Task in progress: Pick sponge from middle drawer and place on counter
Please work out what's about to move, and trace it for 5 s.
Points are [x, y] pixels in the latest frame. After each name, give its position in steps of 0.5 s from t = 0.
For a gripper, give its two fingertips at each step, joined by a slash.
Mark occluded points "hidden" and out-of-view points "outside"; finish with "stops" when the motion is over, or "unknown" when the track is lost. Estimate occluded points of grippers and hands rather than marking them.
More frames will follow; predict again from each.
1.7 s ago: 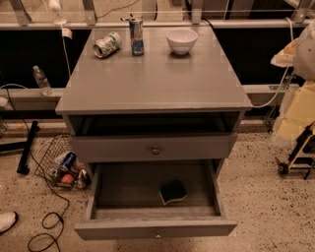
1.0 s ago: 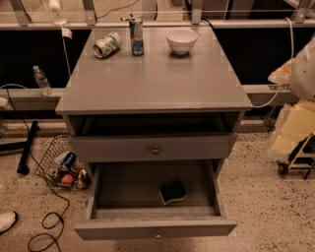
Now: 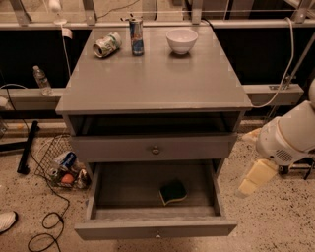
robot gripper: [243, 138]/[239, 194] [238, 147]/[234, 201] [236, 155]/[230, 205] [231, 160]/[221, 206] [220, 163]/[209, 206] [209, 168]/[197, 209] [202, 171]/[190, 209] [197, 172]/[184, 209] [190, 174]/[178, 208] [188, 175]/[176, 209] [186, 177]/[173, 210]

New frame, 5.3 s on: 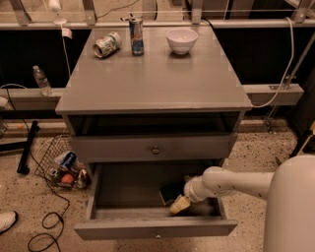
green and yellow sponge: [173, 192] [172, 194] [171, 195] [172, 193] [178, 188] [184, 187] [190, 186] [186, 180] [183, 174] [181, 171] [177, 162]
robot gripper: [185, 178]/[172, 211] [181, 183]/[172, 207] [180, 185]/[173, 203] [182, 183]/[175, 200] [188, 177]/[181, 195] [194, 175]/[188, 194] [201, 173]/[194, 193] [195, 167]/[191, 188] [190, 159]/[188, 183] [188, 156]/[187, 180] [184, 146]/[184, 171]

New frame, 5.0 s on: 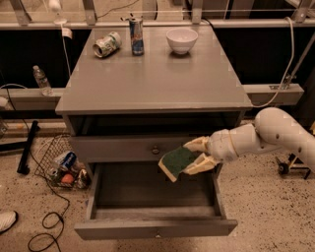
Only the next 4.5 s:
green and yellow sponge: [177, 162] [168, 149] [158, 135] [148, 120] [137, 107] [135, 98] [134, 90] [133, 89] [131, 87] [130, 86]
robot gripper: [184, 146]/[184, 171] [173, 129]/[178, 156] [162, 114]/[169, 141] [150, 100]/[160, 126] [138, 87]/[150, 111] [136, 81]/[148, 103] [137, 73]/[147, 94] [135, 70]/[147, 95] [132, 62]/[149, 100] [130, 58]/[150, 102]

